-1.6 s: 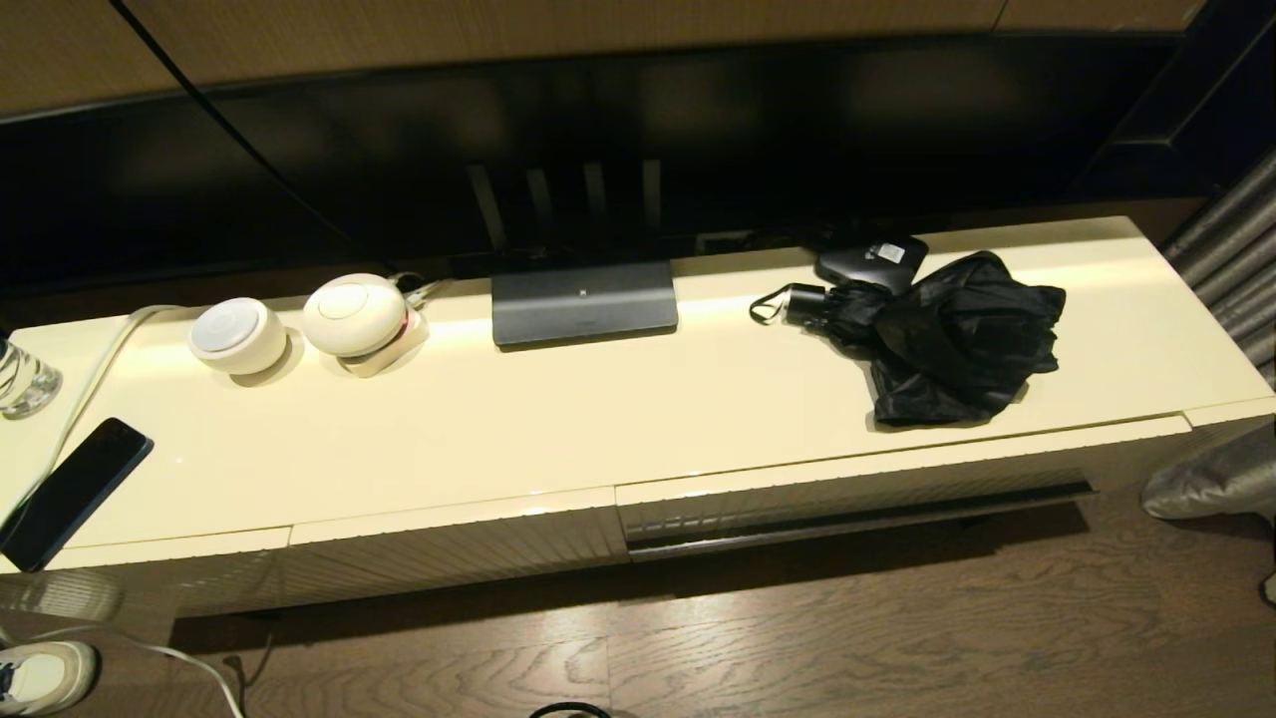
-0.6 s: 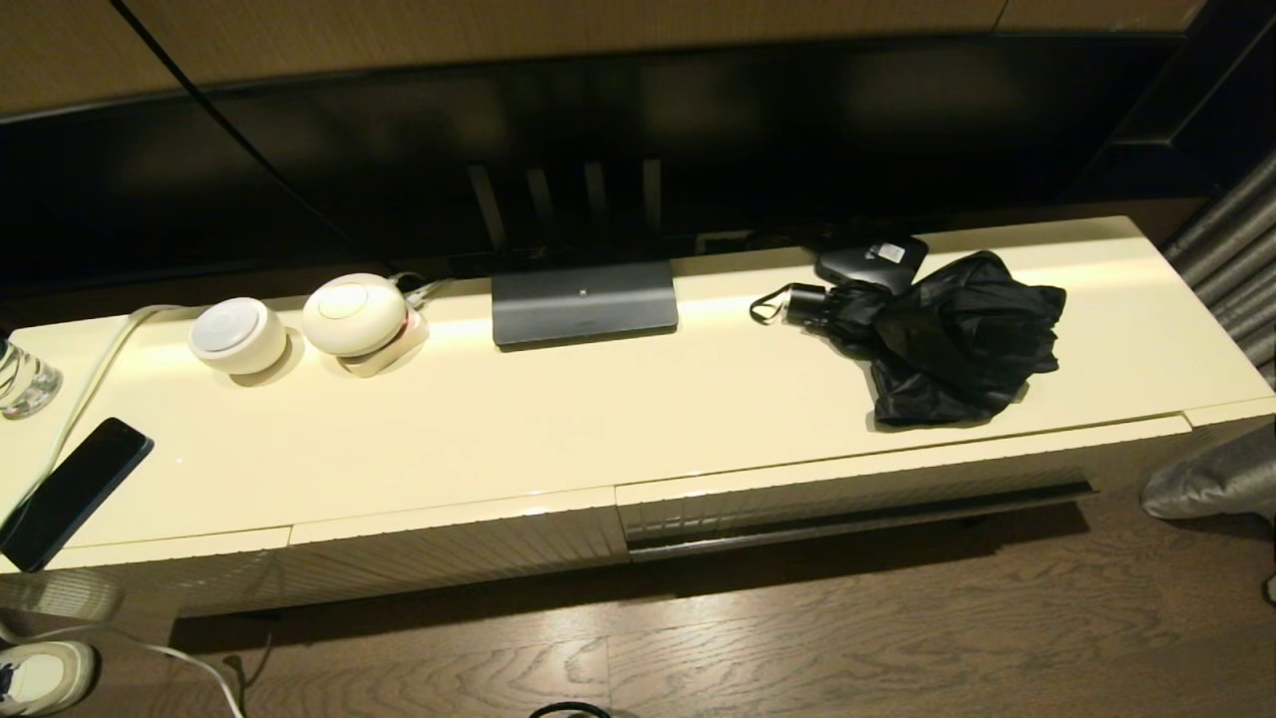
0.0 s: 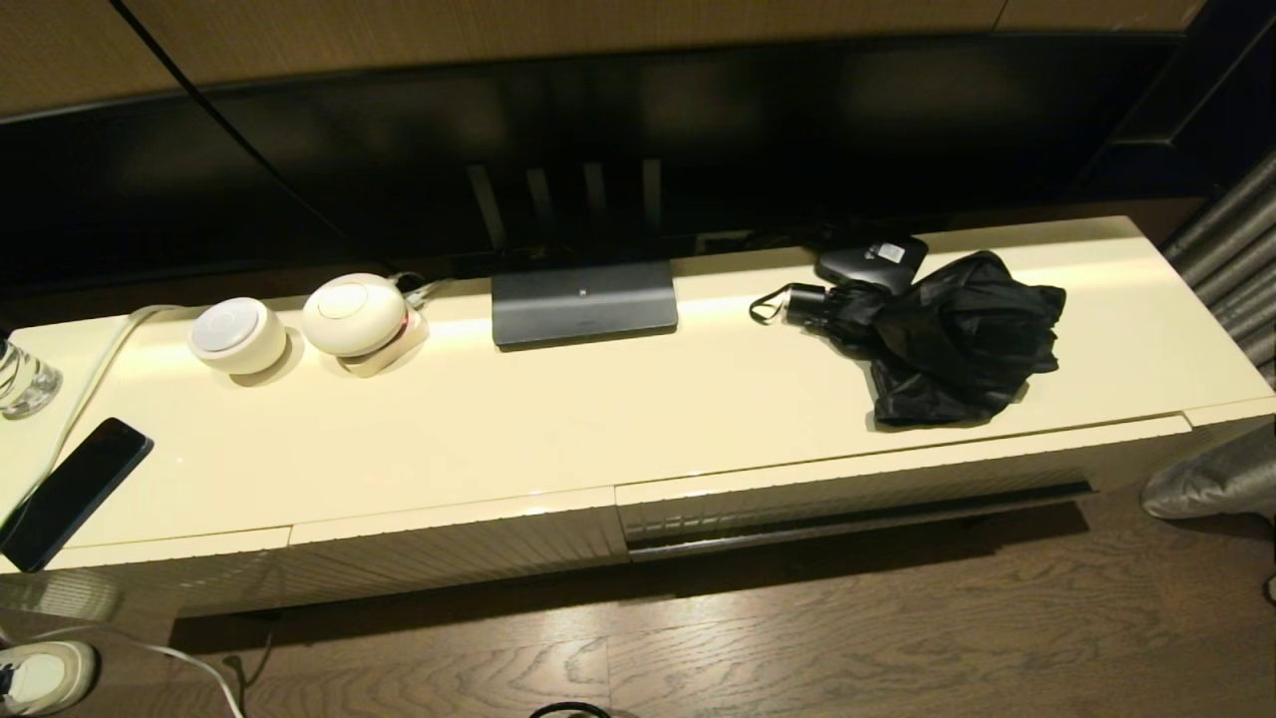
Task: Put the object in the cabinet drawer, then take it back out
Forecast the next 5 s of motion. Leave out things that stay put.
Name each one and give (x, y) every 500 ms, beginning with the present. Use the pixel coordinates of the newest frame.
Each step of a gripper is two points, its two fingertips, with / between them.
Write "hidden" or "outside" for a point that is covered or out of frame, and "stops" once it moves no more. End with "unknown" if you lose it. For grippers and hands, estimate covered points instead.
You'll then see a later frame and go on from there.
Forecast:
robot's right gripper: outside (1217, 510)/(1217, 507) (1021, 518)/(1021, 515) (921, 558)/(920, 556) (908, 593)/(908, 591) (927, 631)/(922, 609) (968, 689)/(939, 609) (952, 692)/(917, 595) (931, 658)/(901, 561) (918, 627)/(891, 534) (909, 606)/(885, 517)

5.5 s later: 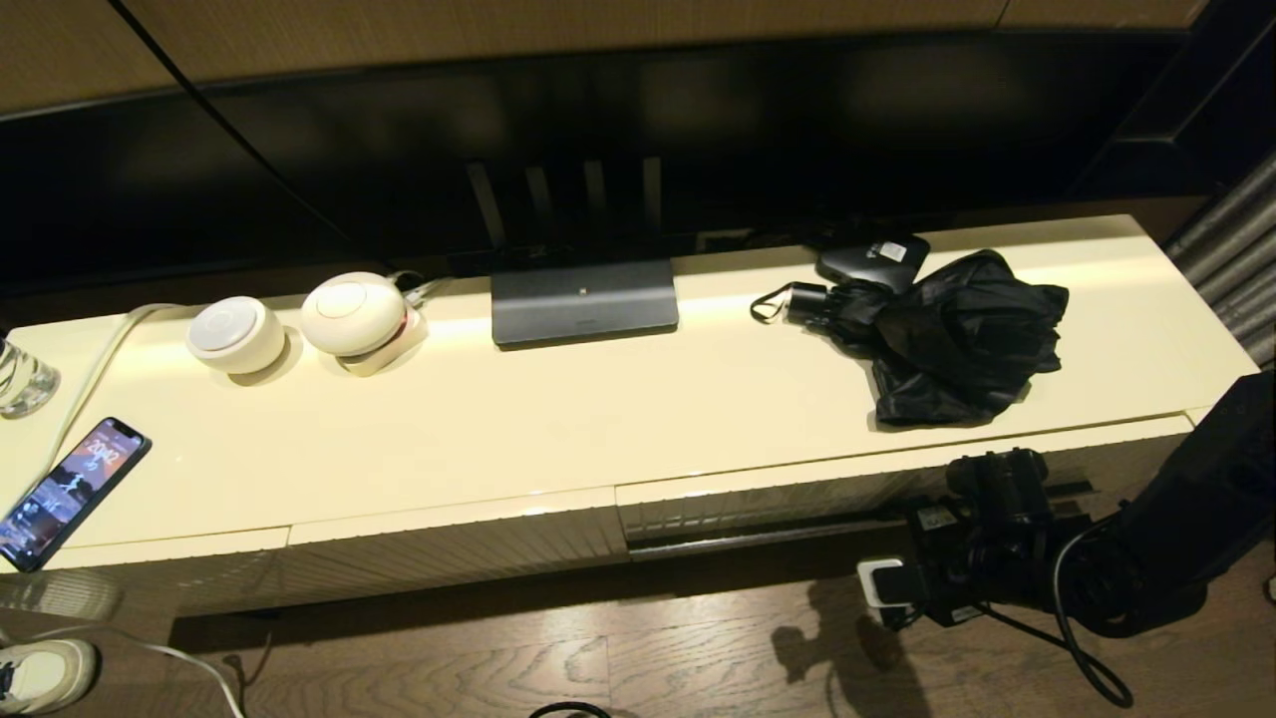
cream cabinet drawer: (883, 455) (883, 455) (886, 464) (896, 490) (901, 505) stops
robot's right gripper: (905, 593)/(882, 506) (906, 605)/(881, 518) (917, 636)/(887, 544) (934, 670)/(898, 573) (952, 696)/(912, 592) (969, 702)/(928, 591) outside/(996, 602) outside/(1156, 682) outside/(1120, 629) (1023, 606)/(1024, 604) (961, 555)/(962, 554)

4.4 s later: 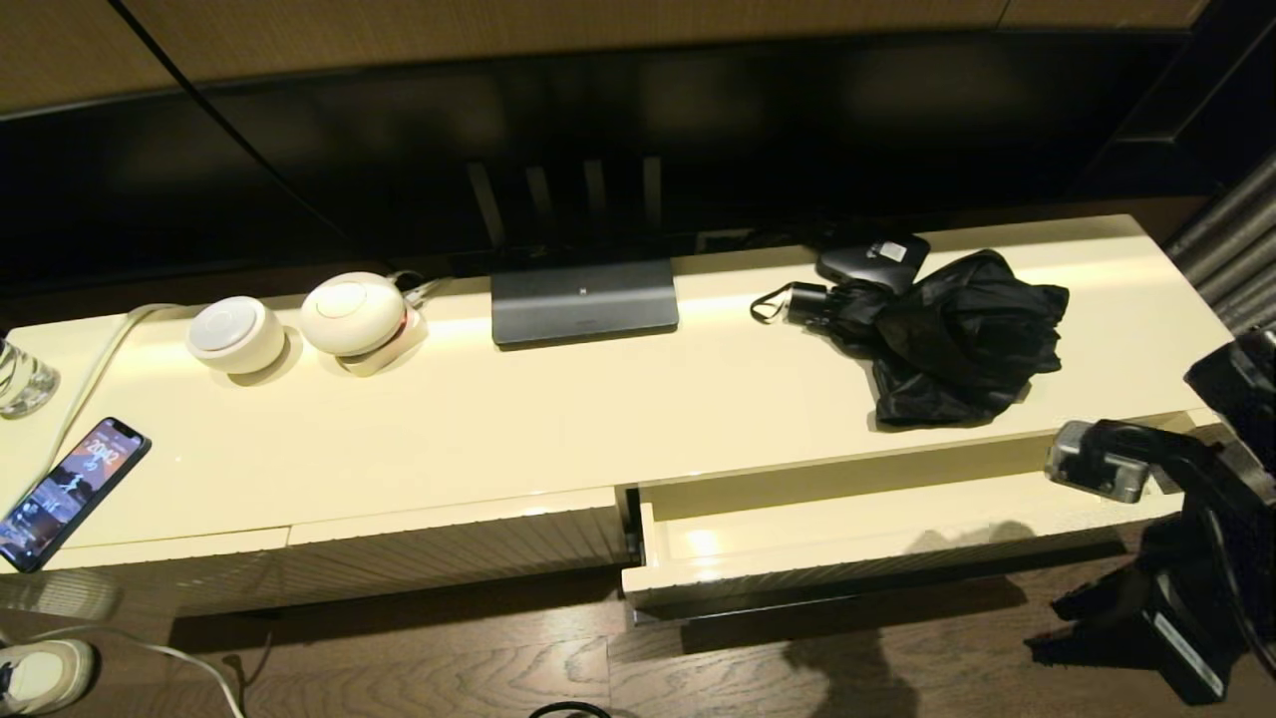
cream cabinet drawer: (901, 505) (901, 505) (901, 505) (901, 505) (904, 511) (912, 533) (924, 563) (931, 584) stops
robot's right gripper: (1030, 641)/(1052, 605) (970, 563)/(972, 562) (944, 532)/(946, 532) (933, 507)/(935, 507) (935, 529)/(937, 529) (954, 582)/(956, 582) (973, 631)/(974, 630) (996, 682)/(998, 681) (992, 675)/(994, 675) (979, 613)/(981, 612) (1029, 577)/(1030, 575)

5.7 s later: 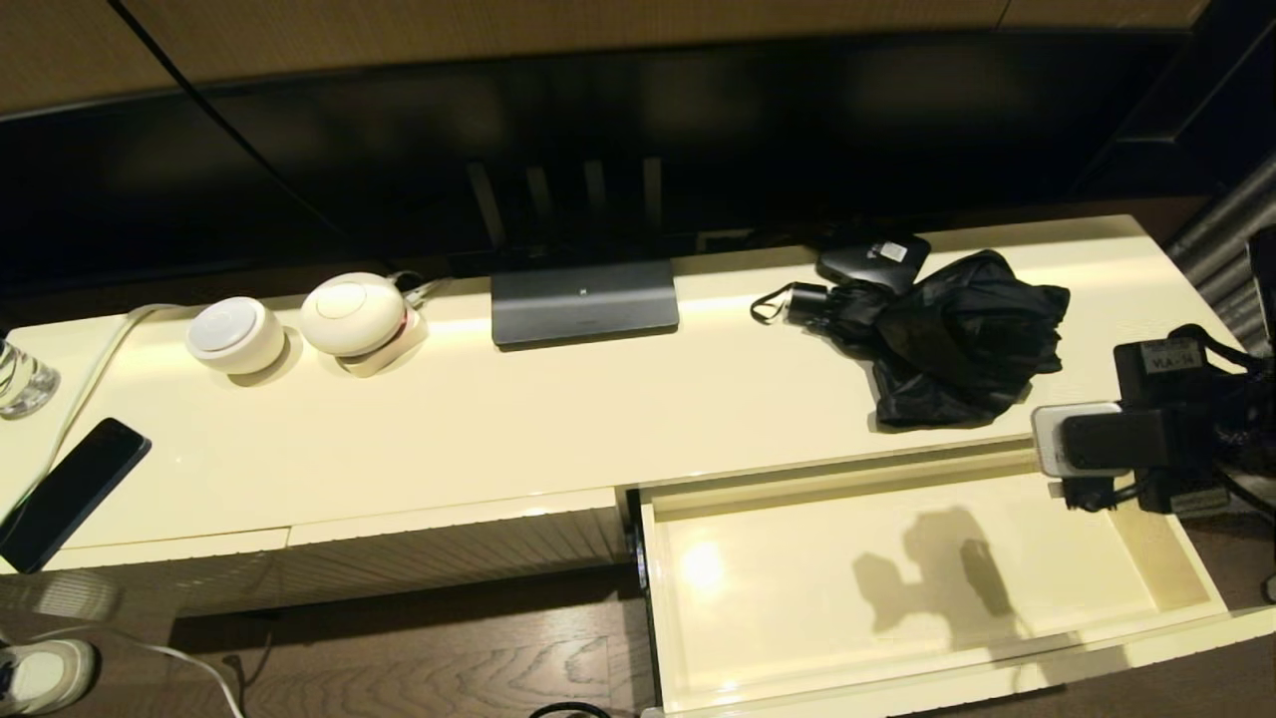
black folding umbrella: (937, 337) (937, 337) (936, 336) (936, 336) (935, 335) (933, 331) (933, 325) (935, 333) (949, 338) (974, 368) (994, 487)
robot's right gripper: (1060, 418)/(1060, 415) (1011, 372)/(1009, 338) (999, 374)/(995, 293) (976, 341)/(975, 250) (967, 340)/(968, 247) (961, 325)/(965, 247) (966, 288)/(967, 278) (972, 299)/(972, 293) (990, 278)/(990, 271) (1022, 324)/(1022, 316) (1059, 463)/(1059, 455)

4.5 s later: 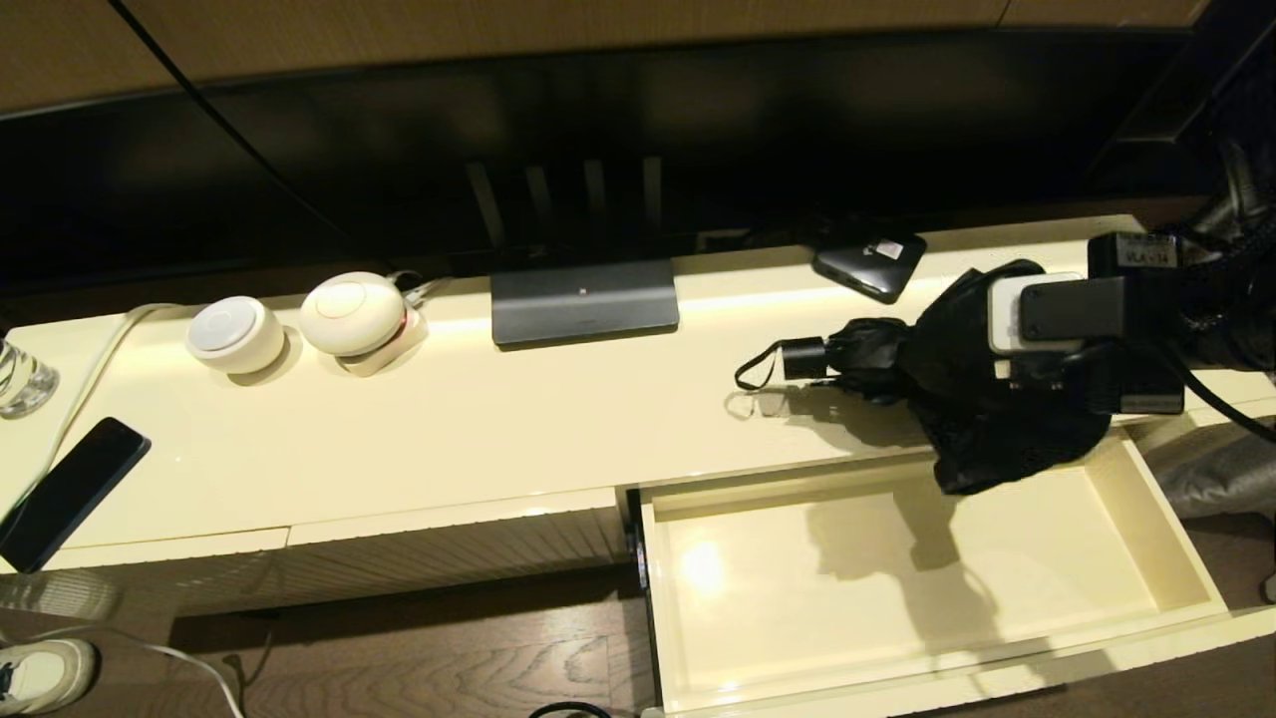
black folding umbrella: (977, 373) (995, 496) (977, 528) (959, 518) (944, 523) (935, 530) stops
robot's right gripper: (1024, 332)/(1025, 325) (1058, 470)/(1058, 462) (1020, 497)/(1020, 490) (1000, 481)/(999, 476) (979, 466)/(978, 456) (980, 505)/(973, 440) (1031, 510)/(1021, 412) (1122, 662)/(1096, 525) outside/(1127, 650) outside outside

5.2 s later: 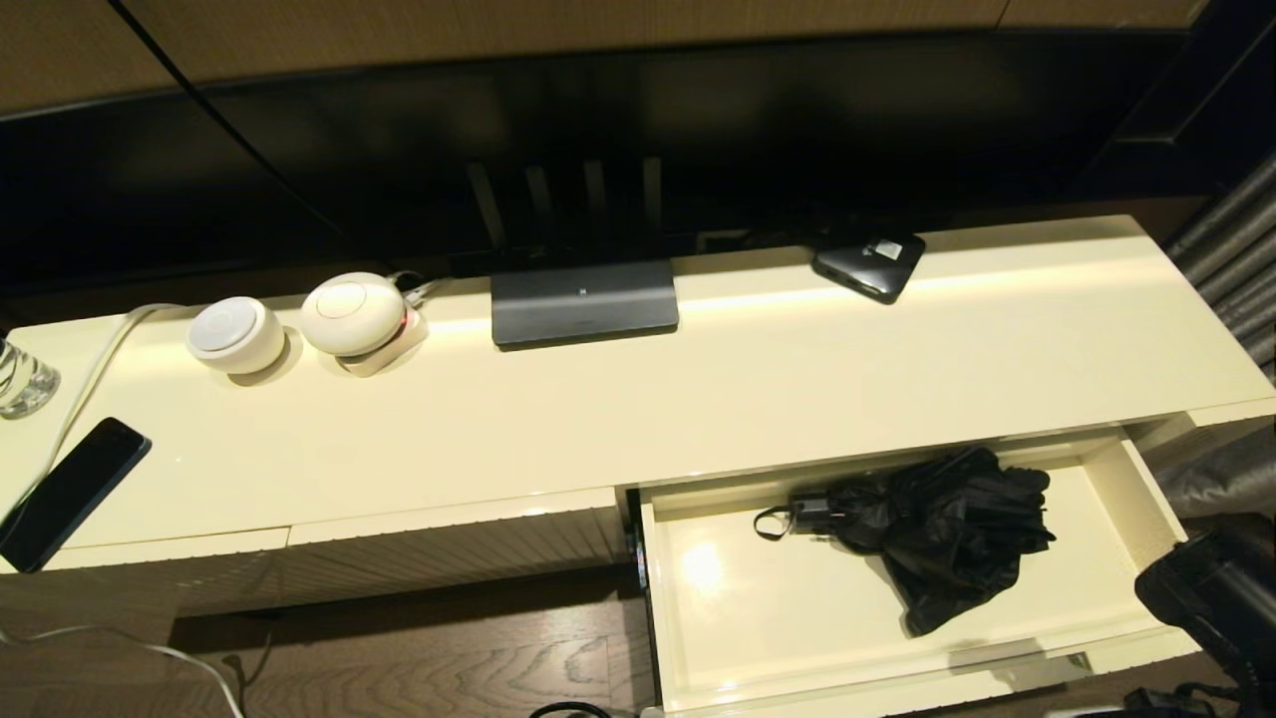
black folding umbrella: (933, 531) (933, 529) (927, 511) (912, 473) (899, 441) hidden hidden hidden hidden hidden hidden
cream cabinet drawer: (931, 584) (931, 583) (925, 568) (914, 538) (903, 510) (894, 485) (885, 461) stops
robot's right gripper: outside outside (1003, 670)/(1003, 668) (974, 610)/(974, 608) (960, 556)/(960, 554) (936, 523)/(936, 521) (912, 493)/(912, 491) (904, 482)/(904, 480) (916, 498)/(916, 496) (1016, 616)/(1015, 614) (1102, 705)/(1102, 702)

